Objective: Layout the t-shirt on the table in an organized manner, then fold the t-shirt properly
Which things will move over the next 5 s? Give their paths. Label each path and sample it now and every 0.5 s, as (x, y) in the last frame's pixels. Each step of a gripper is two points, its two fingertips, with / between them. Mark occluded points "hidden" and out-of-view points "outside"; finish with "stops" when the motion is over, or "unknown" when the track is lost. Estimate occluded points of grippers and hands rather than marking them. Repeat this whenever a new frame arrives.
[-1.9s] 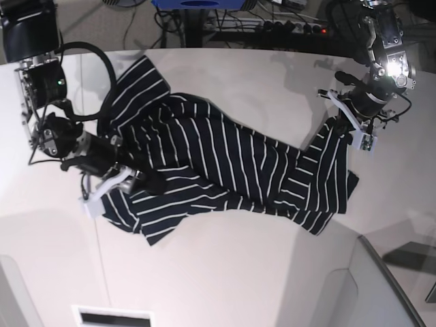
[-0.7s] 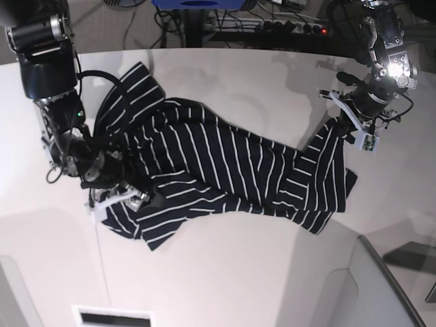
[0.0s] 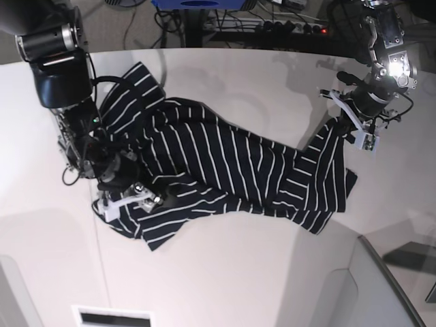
navy striped t-shirt: (219, 170) (219, 170) (219, 170) (217, 170) (215, 170) (215, 170) (214, 169) (209, 165) (204, 160) (193, 161) (185, 202)
robot's left gripper: (341, 128)/(340, 128) (341, 128)/(340, 128) (342, 129)/(341, 128) (342, 128)/(341, 128) (342, 128)/(341, 128) (342, 128)/(341, 128) (341, 129)/(341, 129) (346, 157)/(345, 157) (351, 159)/(351, 159) (368, 190)/(367, 189) (342, 264)/(342, 264)
robot's right gripper: (171, 205)/(151, 188) (166, 202)/(147, 183) (148, 204)/(129, 184) (145, 214)/(126, 194) (160, 215)/(138, 198) (149, 206)/(141, 199) (144, 202)/(143, 201) (109, 221)/(108, 220) (73, 188)/(72, 188) (50, 201)/(50, 201) outside

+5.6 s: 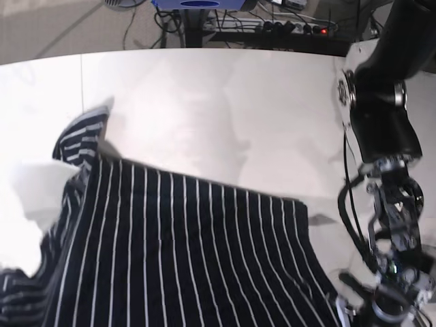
navy striped t-shirt: (176, 252) (189, 276) (176, 295) (167, 239) (180, 217) (188, 222) (188, 270) (193, 216) (195, 188) (192, 197) (181, 218)
robot's left gripper: outside outside outside (321, 243)/(320, 243) (347, 168)/(346, 167) (337, 178)/(336, 178) (341, 326)/(340, 326) (342, 181)/(341, 181) (341, 156)/(341, 155) (345, 166)/(345, 166) (372, 208)/(371, 208)
robot's right gripper: outside outside outside (40, 246)/(40, 246) (24, 201)/(23, 201) (56, 192)/(56, 191) outside (53, 193)/(53, 192) (58, 165)/(58, 165) (58, 170)/(57, 170) (37, 220)/(36, 220)

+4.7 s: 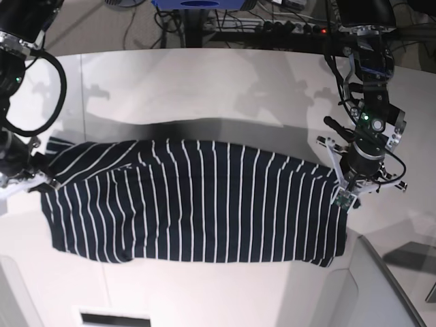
navy striped t-shirt: (191, 203) (174, 228) (189, 211) (201, 178) (201, 172) (200, 166) (200, 163) (201, 158) (198, 146) (190, 133) (188, 130)
robot's left gripper: (351, 187)/(350, 186) (382, 231)/(381, 230) (372, 191)/(371, 191) (355, 127)/(355, 126) (340, 107)/(339, 106) (363, 122)/(340, 104) (333, 159)/(333, 159) (327, 122)/(326, 122) (338, 106)/(338, 106) (347, 142)/(347, 142) (361, 150)/(361, 150)
robot's right gripper: (53, 192)/(53, 192) (29, 245)/(29, 245) (44, 186)/(44, 186) (78, 103)/(78, 102) (67, 89)/(66, 88) (41, 122)/(31, 111) (77, 168)/(77, 168) (69, 134)/(69, 134) (60, 113)/(60, 113) (42, 158)/(42, 158) (26, 218)/(8, 207)

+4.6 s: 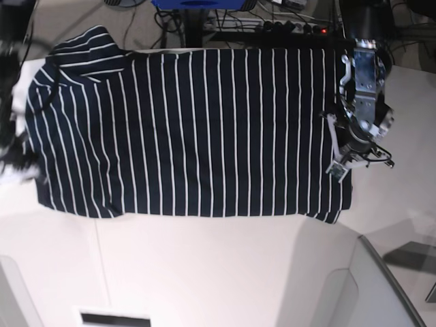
navy striped t-shirt: (188, 130) (188, 130) (188, 130) (187, 130) (181, 132) (170, 135) (168, 135) (172, 135) (172, 135) (172, 135) (180, 132)
robot's left gripper: (349, 152)/(349, 152) (360, 142)/(360, 142) (361, 141)/(361, 141) (360, 141)/(360, 140) (344, 134)/(344, 134) (200, 151)/(200, 151) (294, 145)/(294, 144) (293, 115)/(293, 115) (323, 80)/(323, 80) (291, 138)/(291, 138) (305, 112)/(305, 112)
robot's right gripper: (35, 180)/(30, 176) (38, 211)/(19, 200) (53, 216)/(34, 206) (59, 209)/(40, 199) (56, 210)/(55, 209) (55, 220)/(53, 220) stops

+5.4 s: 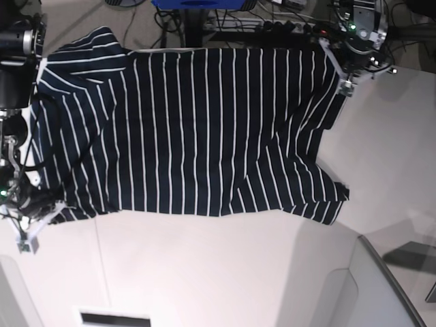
navy striped t-shirt: (187, 129) (187, 129) (187, 130) (192, 133) (207, 128) (218, 127) (224, 126) (224, 126) (222, 127) stops
robot's left gripper: (350, 77)/(350, 77) (252, 145)/(252, 145) (178, 143)/(177, 143) (174, 148)/(174, 147) (175, 148)/(175, 148) (204, 142)/(204, 142) (218, 138)/(218, 138) stops
robot's right gripper: (57, 220)/(56, 220) (58, 220)/(57, 220) (57, 220)/(56, 220) (84, 178)/(82, 178) (128, 94)/(126, 94) (95, 132)/(77, 135) (130, 165)/(114, 162) (137, 150)/(134, 149) (110, 181)/(110, 181) (74, 211)/(70, 209) (131, 189)/(117, 182)

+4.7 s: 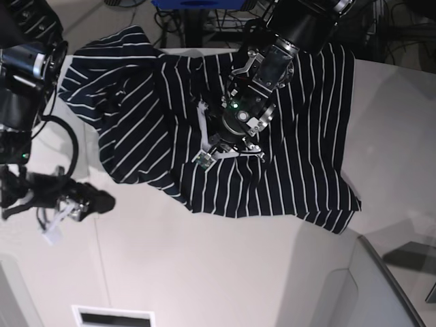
navy striped t-shirt: (221, 127) (221, 128) (221, 128) (207, 128) (210, 127) stops
robot's left gripper: (217, 138)/(217, 138) (218, 138)/(218, 138) (217, 138)/(217, 138) (218, 138)/(218, 138) (219, 143)/(219, 143) (218, 146)/(218, 146) (228, 148)/(228, 148) (238, 147)/(238, 147) (239, 144)/(238, 144) stops
robot's right gripper: (112, 210)/(98, 202) (130, 184)/(115, 176) (121, 182)/(121, 182) (79, 235)/(78, 235) (132, 204)/(131, 204) (128, 149)/(127, 149) (143, 178)/(129, 180) (93, 205)/(75, 200) (95, 209)/(76, 205) (102, 193)/(84, 189) (113, 193)/(96, 189)

